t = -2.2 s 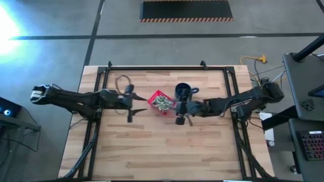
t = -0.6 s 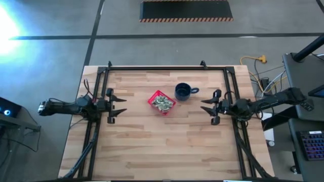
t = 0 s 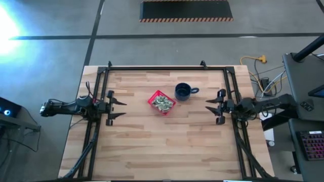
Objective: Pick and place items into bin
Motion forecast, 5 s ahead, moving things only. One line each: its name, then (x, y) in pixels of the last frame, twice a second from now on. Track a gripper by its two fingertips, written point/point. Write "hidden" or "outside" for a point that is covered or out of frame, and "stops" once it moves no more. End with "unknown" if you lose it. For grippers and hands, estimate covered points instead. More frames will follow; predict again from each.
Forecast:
robot's right gripper: (205, 106)/(205, 102) (206, 108)/(206, 103) (206, 112)/(206, 107) stops

